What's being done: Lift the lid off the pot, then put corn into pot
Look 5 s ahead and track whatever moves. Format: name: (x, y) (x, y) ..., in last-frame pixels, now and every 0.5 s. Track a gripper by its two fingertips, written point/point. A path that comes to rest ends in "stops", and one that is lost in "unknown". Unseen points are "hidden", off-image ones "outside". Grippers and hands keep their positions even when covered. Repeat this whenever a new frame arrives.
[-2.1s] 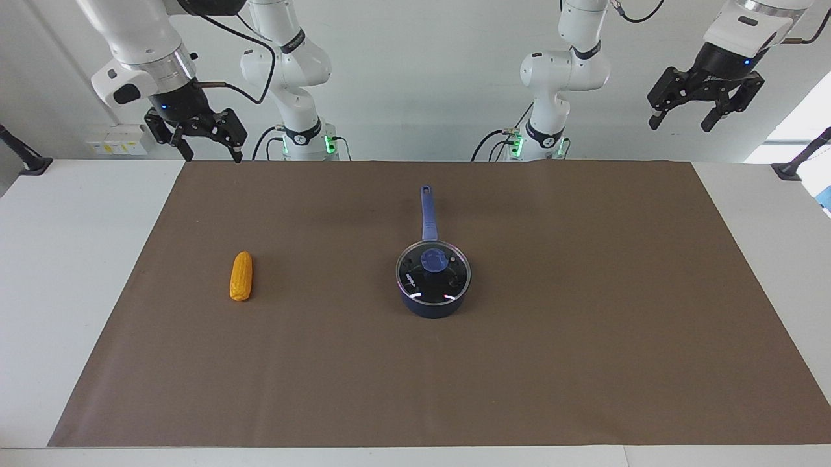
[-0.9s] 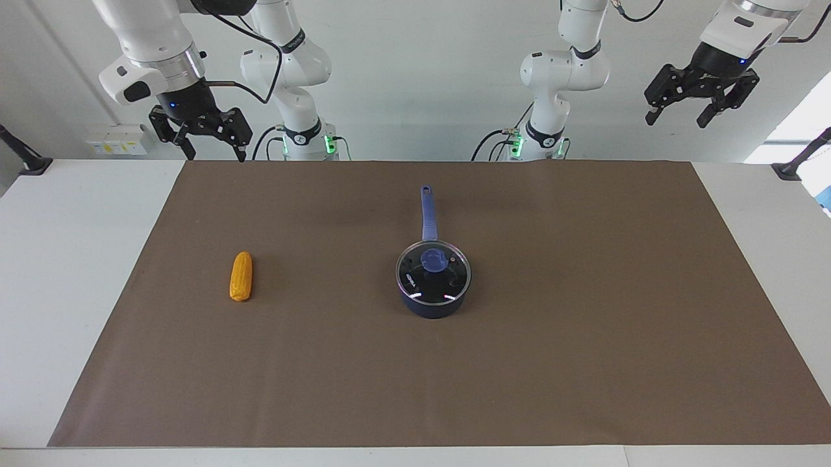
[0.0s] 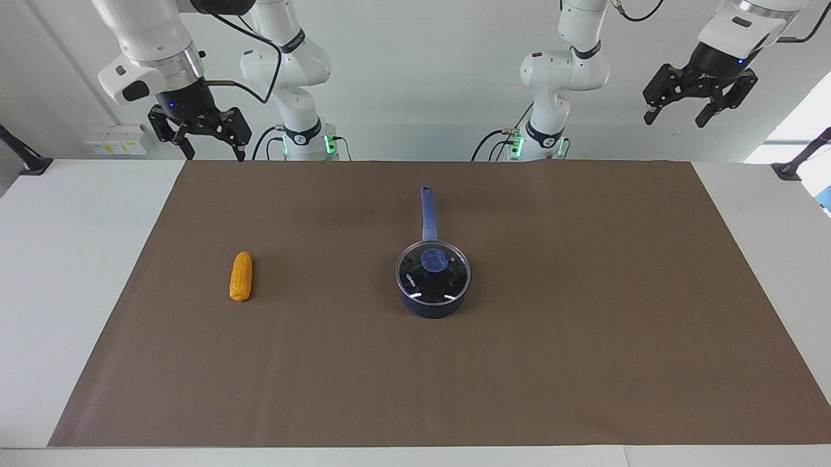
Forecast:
yellow corn cob: (240, 276) (240, 276) (240, 276) (240, 276) (240, 276) (240, 276) (240, 276) (240, 276) (243, 276) (241, 268) (233, 255)
robot's left gripper: (649, 120)/(697, 123) (648, 121)/(696, 124) (641, 122)/(690, 125) (635, 121)/(684, 125) (632, 122)/(681, 125) (612, 126)/(663, 132) (531, 177)/(580, 184) (457, 213)/(502, 218) (416, 254)/(456, 258) (417, 260)/(456, 263) (423, 264)/(449, 266)
robot's right gripper: (193, 156)/(240, 159) (193, 156)/(240, 159) (194, 157)/(239, 158) (192, 156)/(237, 158) (192, 156)/(237, 158) (187, 175)/(232, 177) (203, 261)/(242, 265) (218, 293)/(254, 295) (230, 294)/(255, 294) (230, 295)/(247, 295) (214, 270)/(232, 272)

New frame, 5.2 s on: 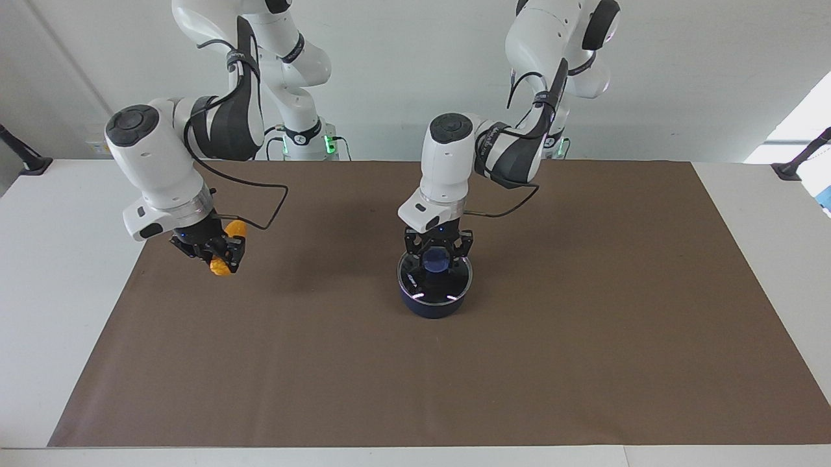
yellow corn cob: (229, 248) (238, 244) (240, 243) (242, 243) (346, 242) (405, 253) (427, 262) (431, 264) (437, 278) stops
glass lid with blue knob: (435, 271) (441, 262) (502, 274) (535, 283) (615, 307) (641, 317) (641, 320) (638, 320) (634, 320) stops
robot's left gripper: (423, 264)/(449, 266) (425, 255)/(452, 257) (481, 255)/(510, 256) (578, 288)/(608, 290) (629, 302)/(658, 307) (637, 309)/(664, 315) (632, 312)/(659, 318) (629, 312)/(656, 319) (628, 311)/(660, 319) (628, 311)/(668, 319) (645, 259)/(692, 264)
robot's right gripper: (219, 264)/(237, 267) (228, 262)/(246, 264) (228, 262)/(246, 264) (257, 259)/(275, 263) (344, 253)/(360, 259) (407, 276)/(422, 280) (421, 282)/(437, 281) (428, 283)/(447, 281) (416, 283)/(453, 279) (378, 287)/(419, 284) (312, 246)/(355, 244)

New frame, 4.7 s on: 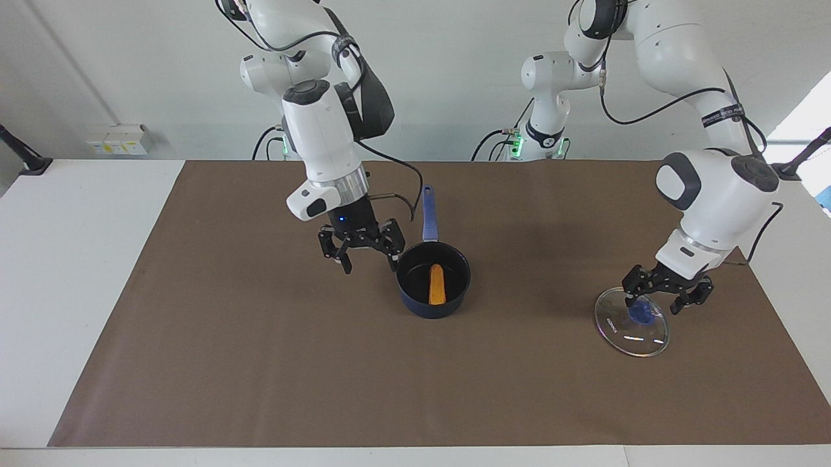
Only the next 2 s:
robot's left gripper: (631, 304)/(673, 310) (644, 210)/(694, 214) (647, 134)/(698, 137) (653, 122)/(705, 125) (657, 118)/(708, 121)
robot's right gripper: (351, 272)/(393, 270) (272, 226)/(316, 226) (210, 176)/(255, 177) (174, 145)/(223, 146) (180, 143)/(228, 144)

